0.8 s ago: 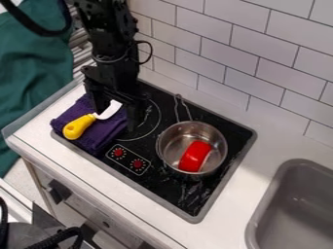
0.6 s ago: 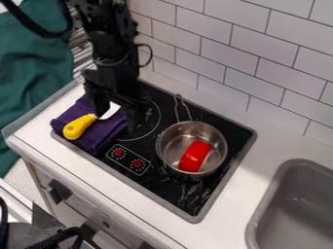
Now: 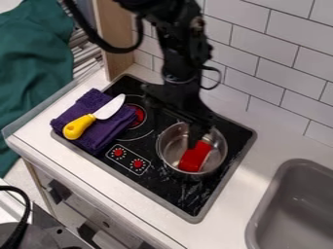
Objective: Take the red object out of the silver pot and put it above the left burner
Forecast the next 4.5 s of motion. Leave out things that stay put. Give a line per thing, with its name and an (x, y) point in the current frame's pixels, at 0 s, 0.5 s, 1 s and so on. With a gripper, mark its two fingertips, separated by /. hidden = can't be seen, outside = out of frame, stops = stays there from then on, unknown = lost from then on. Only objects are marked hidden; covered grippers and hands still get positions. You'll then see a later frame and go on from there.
red and white toy sushi: (196, 156) (195, 156) (191, 155) (188, 154) (180, 126) (169, 97) (151, 93) (145, 90) (149, 91) (149, 91)
black robot gripper: (155, 128)/(191, 147) (164, 137)/(199, 156) (168, 144)/(200, 160) (173, 150)/(200, 164) (169, 122)/(193, 134) (160, 92)/(181, 103) (142, 89)/(160, 99) (134, 84)/(154, 94) (130, 72)/(157, 87) (121, 64)/(150, 80)

